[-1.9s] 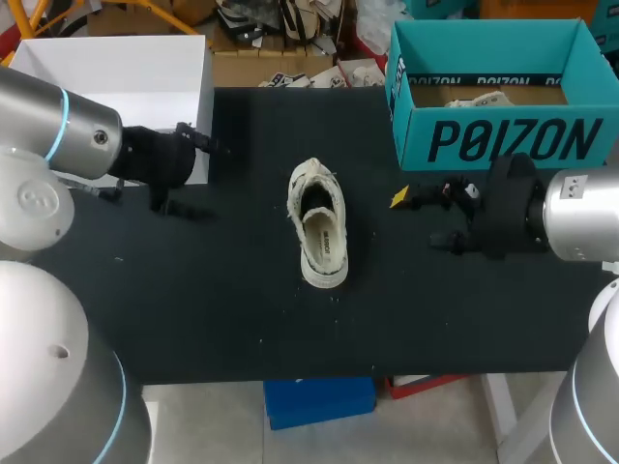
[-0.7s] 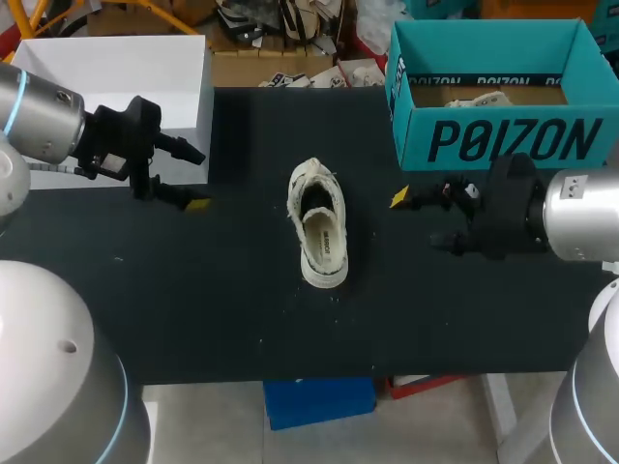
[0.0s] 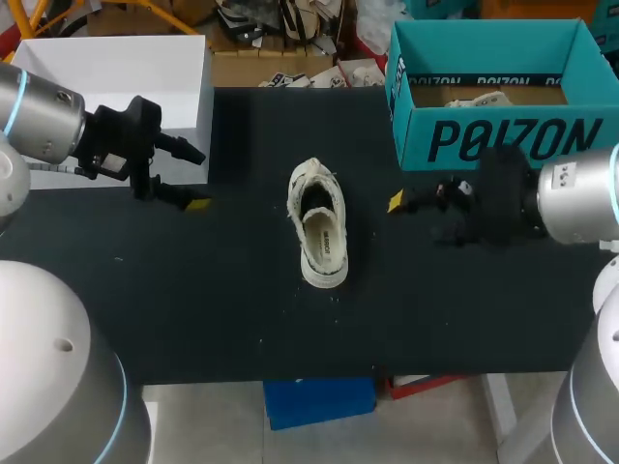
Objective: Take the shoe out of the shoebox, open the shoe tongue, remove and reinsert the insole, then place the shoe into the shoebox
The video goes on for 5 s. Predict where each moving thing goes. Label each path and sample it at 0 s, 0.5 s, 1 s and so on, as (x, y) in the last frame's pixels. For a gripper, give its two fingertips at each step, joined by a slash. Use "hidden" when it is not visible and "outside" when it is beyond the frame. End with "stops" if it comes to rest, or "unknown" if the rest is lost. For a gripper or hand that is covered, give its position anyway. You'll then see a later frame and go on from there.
robot's right gripper: (392, 207)/(427, 233) (362, 168)/(404, 183) (345, 158)/(392, 170) (346, 169)/(394, 169) (337, 175)/(366, 170) (323, 195)/(346, 190) (333, 204)/(355, 199) (329, 212)/(350, 208) (331, 222)/(352, 217) (330, 228)/(348, 223) (331, 224)/(332, 224)

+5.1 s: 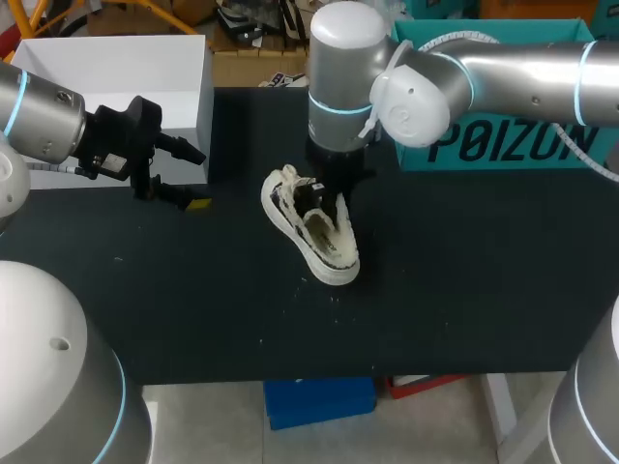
black and white canvas shoe: (312, 226) (342, 197) (368, 153) (377, 133) (403, 122) (441, 97) (482, 69) (490, 62) (503, 53) (520, 40) (519, 33)
robot's right gripper: (332, 223)/(333, 222) (363, 196)/(364, 196) (386, 145)/(387, 144) (388, 125)/(388, 124) (404, 114)/(404, 113) (462, 85)/(462, 84) (491, 47)/(491, 46) (491, 45)/(491, 44) (504, 35)/(504, 34) (526, 21)/(526, 20) (520, 14)/(520, 13)

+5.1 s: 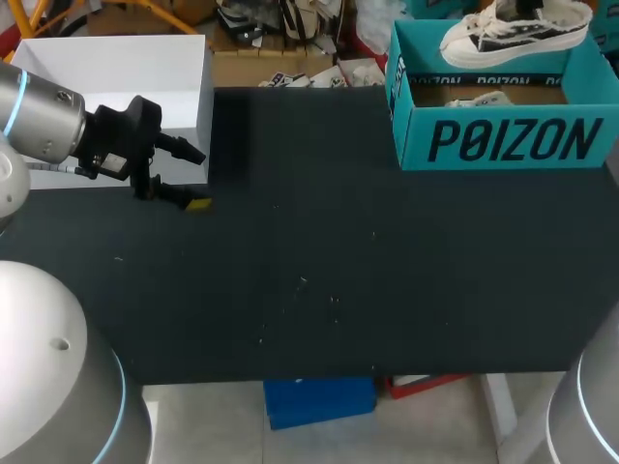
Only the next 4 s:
black and white canvas shoe: (516, 32) (502, 39) (493, 49) (488, 61) (483, 73) (478, 87) stops
robot's right gripper: (517, 14)/(517, 14) (503, 24)/(503, 23) (494, 37)/(494, 36) (486, 53)/(486, 52) (483, 66)/(483, 65) (482, 73)/(481, 65) (489, 61)/(489, 59) (488, 38)/(488, 34) (465, 25)/(462, 11)

